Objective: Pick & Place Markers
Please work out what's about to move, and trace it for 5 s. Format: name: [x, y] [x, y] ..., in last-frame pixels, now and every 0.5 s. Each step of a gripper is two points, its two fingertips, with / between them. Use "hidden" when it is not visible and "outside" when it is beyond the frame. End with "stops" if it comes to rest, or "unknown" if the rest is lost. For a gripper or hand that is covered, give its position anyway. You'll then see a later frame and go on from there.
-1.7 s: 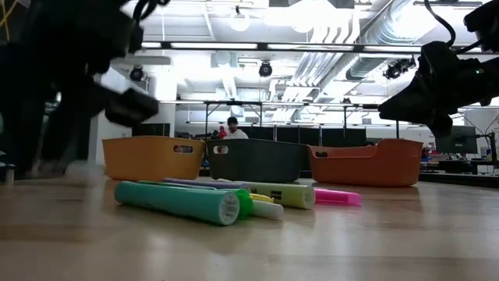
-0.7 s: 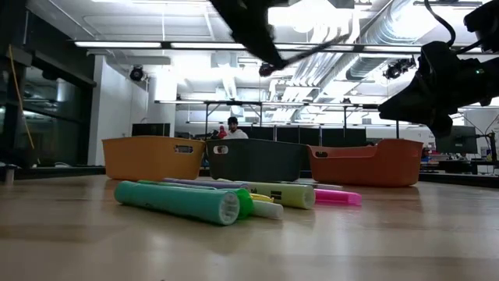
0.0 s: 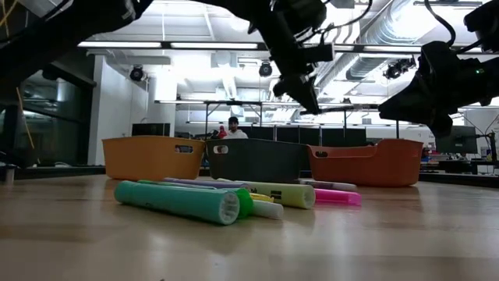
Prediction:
marker with magenta cap: [327, 110] [339, 96] [350, 81] [360, 68] [363, 63] [366, 61] [368, 57] [370, 65] [376, 84] [367, 95] [359, 105]
white marker with red cap: [327, 186] [341, 185] [354, 184] [364, 183] [362, 183] stops
robot's left gripper: [317, 109]/[317, 110] [320, 102]/[320, 102] [320, 89]/[320, 89] [343, 73]/[344, 73] [348, 69]/[348, 68] [350, 66]/[351, 66] [354, 63]/[354, 63] [353, 64]/[355, 62] [311, 70]/[314, 70] [294, 44]/[297, 44] [293, 38]/[295, 39]
robot's right gripper: [377, 110]/[379, 115] [377, 110]/[379, 115] [377, 109]/[378, 114] [375, 100]/[378, 106] [372, 64]/[372, 71] [373, 43]/[373, 60] [376, 36]/[375, 46] [375, 40]/[375, 42] [381, 73]/[382, 75] [383, 99]/[384, 102] [368, 96]/[369, 98]

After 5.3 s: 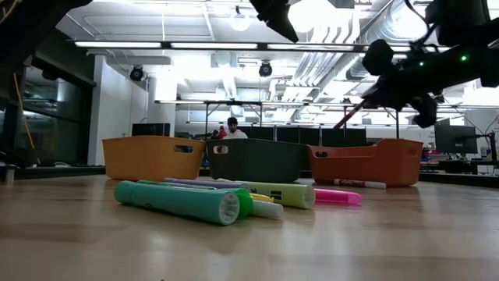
marker with magenta cap: [355, 110] [338, 105] [355, 107] [368, 119] [369, 141] [371, 148] [371, 149] hidden hidden hidden hidden
robot's left gripper: [294, 38]/[295, 39] [292, 41]/[293, 42] [291, 41]/[293, 42] [289, 43]/[290, 44] [256, 52]/[257, 52] [234, 4]/outside [217, 15]/[217, 6] [212, 12]/[212, 3] [212, 12]/[213, 3] [204, 12]/[202, 1] [200, 8]/outside
robot's right gripper: [360, 97]/[362, 98] [334, 93]/[334, 93] [353, 91]/[353, 91] [348, 108]/[349, 108] [353, 139]/[354, 139] [355, 147]/[355, 148] [355, 148]/[357, 148] [354, 136]/[357, 138] [350, 81]/[350, 90] [304, 105]/[312, 110] [349, 185]/[357, 181]

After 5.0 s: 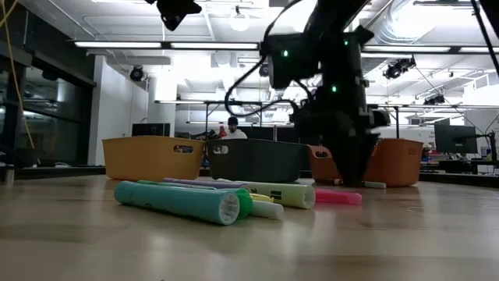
white marker with red cap: [359, 183] [357, 183] [354, 183] [351, 183] [349, 183] [339, 184] [331, 185] [327, 186] stops
robot's left gripper: [200, 8]/outside [200, 10]/outside [201, 12]/[198, 0] [201, 12]/[198, 0] [199, 14]/[195, 3] [198, 14]/[195, 3] [198, 14]/[195, 3] [194, 19]/[190, 8] stops
robot's right gripper: [349, 185]/[357, 181] [341, 183]/[352, 177] [340, 182]/[351, 176] [336, 182]/[348, 178] [336, 182]/[347, 179] [328, 184]/[340, 185] [329, 187]/[338, 188] [323, 196]/[333, 194] [330, 207]/[337, 204] [334, 206]/[335, 205] [331, 199]/[331, 199]

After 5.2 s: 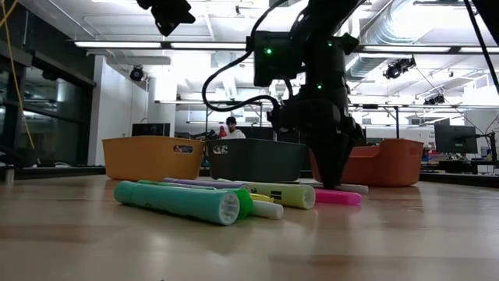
white marker with red cap: [326, 187] [345, 157] [357, 134] [367, 116] hidden hidden hidden hidden hidden hidden hidden
robot's left gripper: [194, 19]/[190, 8] [194, 19]/[190, 8] [192, 21]/[189, 10] [193, 25]/[191, 15] [193, 30]/[193, 19] [193, 31]/[193, 21] [187, 34]/[187, 24] [156, 16]/[154, 3] [131, 23]/[125, 9] [122, 20]/[113, 5] [119, 26]/[111, 11]
robot's right gripper: [330, 192]/[331, 192] [356, 157]/[356, 157] [375, 106]/[375, 106] [368, 126]/[369, 126] [373, 152]/[374, 152] [372, 157]/[375, 158] [361, 134]/[364, 135] [337, 102]/[340, 106] [327, 89]/[329, 95] [322, 160]/[323, 166] [326, 180]/[327, 184]

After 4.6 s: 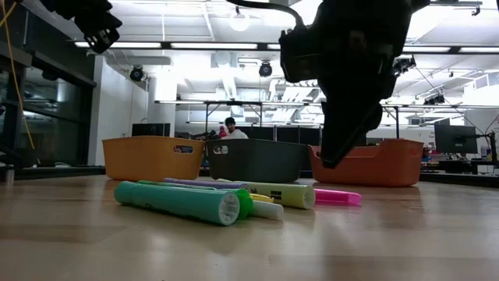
pink highlighter: [327, 196] [327, 196] [327, 196] [326, 196] [323, 192] [321, 182] [287, 143] [226, 74] [196, 18] hidden hidden
teal highlighter: [177, 202] [177, 202] [177, 202] [156, 206] [125, 211] hidden hidden hidden [1, 237] hidden hidden
green highlighter: [196, 197] [196, 197] [196, 197] [183, 199] [168, 202] [179, 201] [183, 201] stops
pale yellow highlighter: [267, 194] [267, 194] [267, 194] [262, 194] [255, 195] [257, 195] stops
purple highlighter: [207, 187] [207, 187] [207, 187] [199, 188] [190, 189] [196, 188] stops
white marker: [251, 207] [251, 207] [251, 207] [237, 209] [221, 211] [231, 210] [235, 210] stops
bright yellow highlighter: [249, 199] [249, 199] [249, 199] [240, 200] [227, 201] [233, 201] stops
robot's left gripper: [120, 22]/[111, 7] [119, 29]/[111, 15] [119, 33]/[112, 19] [119, 34]/[111, 20] [121, 37]/[114, 23] [121, 37]/[114, 23] [122, 37]/[115, 24] [138, 28]/[132, 14] [165, 4]/outside outside outside
robot's right gripper: [324, 161]/[326, 168] [326, 187]/[328, 189] [330, 215]/[330, 212] [344, 233]/[342, 230] [344, 231]/[344, 230] [334, 197]/[334, 196] [303, 151]/[304, 150] [229, 77]/[231, 77] [194, 15]/[196, 16] outside outside

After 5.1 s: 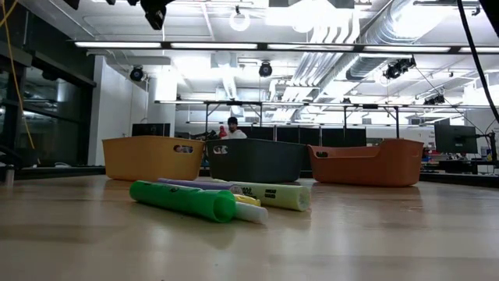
pink highlighter: hidden hidden [192, 1] [178, 52] [165, 95] hidden hidden hidden hidden hidden hidden
robot's left gripper: outside outside outside [181, 43]/[182, 40] [169, 107]/[170, 106] [158, 135]/[160, 134] [153, 142]/[160, 137] [161, 126]/[164, 116] [157, 91]/[147, 77] [138, 59]/[117, 38] [88, 64]/[36, 38]
robot's right gripper: outside outside outside [237, 3]/[249, 8] [247, 15]/[260, 20] [250, 17]/[262, 22] [252, 19]/[264, 23] [259, 24]/[270, 28] [290, 28]/[299, 30] [343, 36]/[350, 43] [389, 54]/[389, 61]

